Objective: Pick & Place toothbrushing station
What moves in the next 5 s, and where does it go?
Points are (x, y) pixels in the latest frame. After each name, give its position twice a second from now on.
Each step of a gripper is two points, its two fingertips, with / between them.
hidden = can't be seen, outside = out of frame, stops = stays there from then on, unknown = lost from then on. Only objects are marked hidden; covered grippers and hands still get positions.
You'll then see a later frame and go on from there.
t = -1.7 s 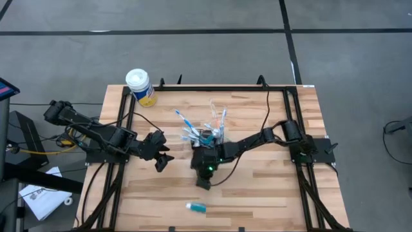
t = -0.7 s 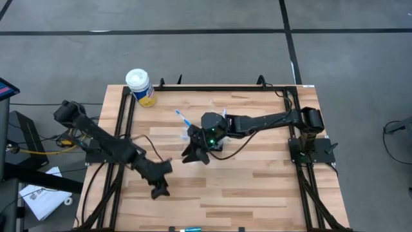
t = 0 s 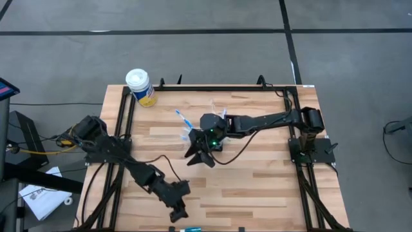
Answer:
small teal mouthwash bottle: (191, 230) (191, 230) (191, 230) (191, 230) (192, 231) (192, 231) (191, 207) (192, 169) (190, 152) hidden hidden
robot's left gripper: (184, 206)/(186, 216) (185, 217)/(188, 227) (183, 218)/(186, 229) (185, 228)/outside outside outside (190, 210)/(191, 212) (190, 164)/(191, 165) (190, 153)/(190, 154) (186, 142)/(187, 143) (192, 128)/(192, 129)
robot's right gripper: (187, 165)/(185, 158) (189, 170)/(186, 163) (186, 168)/(183, 162) (187, 168)/(184, 162) (187, 168)/(184, 162) (186, 168)/(183, 161) (187, 170)/(183, 164) (182, 163)/(178, 157) (182, 159)/(178, 153) (182, 153)/(178, 148) (184, 140)/(181, 134)

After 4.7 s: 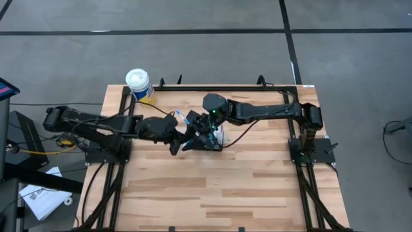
robot's left gripper: (188, 137)/(189, 138) (194, 125)/(194, 126) (211, 132)/(212, 134) (214, 134)/(215, 136) (200, 131)/(201, 135) (203, 130)/(204, 132) (201, 137)/(201, 143) (182, 126)/(182, 132) (145, 112)/(145, 117) (129, 104)/(130, 108) (126, 104)/(127, 107)
robot's right gripper: (182, 149)/(179, 143) (186, 137)/(183, 131) (195, 135)/(192, 129) (197, 137)/(195, 131) (197, 137)/(194, 131) (196, 136)/(193, 129) (200, 139)/(197, 132) (222, 134)/(222, 128) (257, 126)/(258, 120) (272, 125)/(274, 120) (270, 129)/(272, 125)

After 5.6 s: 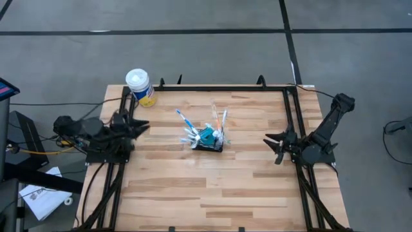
robot's left gripper: (148, 121)/(149, 125) (157, 127)/(158, 130) (158, 129)/(159, 132) stops
robot's right gripper: (264, 139)/(266, 134) (261, 141)/(263, 137) (260, 144)/(262, 141) (258, 139)/(258, 141) stops

